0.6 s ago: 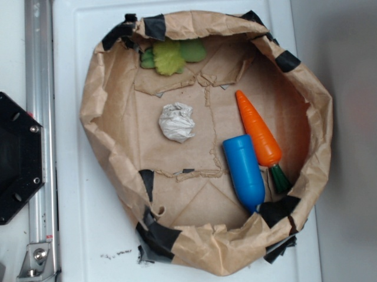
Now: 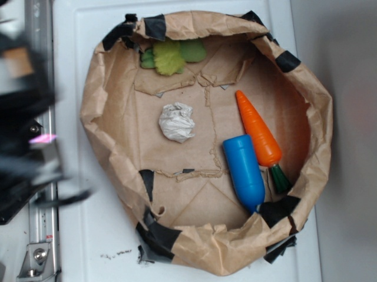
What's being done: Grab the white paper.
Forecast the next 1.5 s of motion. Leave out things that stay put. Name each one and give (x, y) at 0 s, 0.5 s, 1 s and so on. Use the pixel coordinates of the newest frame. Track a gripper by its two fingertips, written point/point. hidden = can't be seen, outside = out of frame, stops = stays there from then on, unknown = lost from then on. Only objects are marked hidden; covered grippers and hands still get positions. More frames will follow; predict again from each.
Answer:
robot's right gripper: (19, 83)/(31, 172) (147, 86)/(175, 144) (172, 112)/(194, 157) (173, 113)/(188, 150)

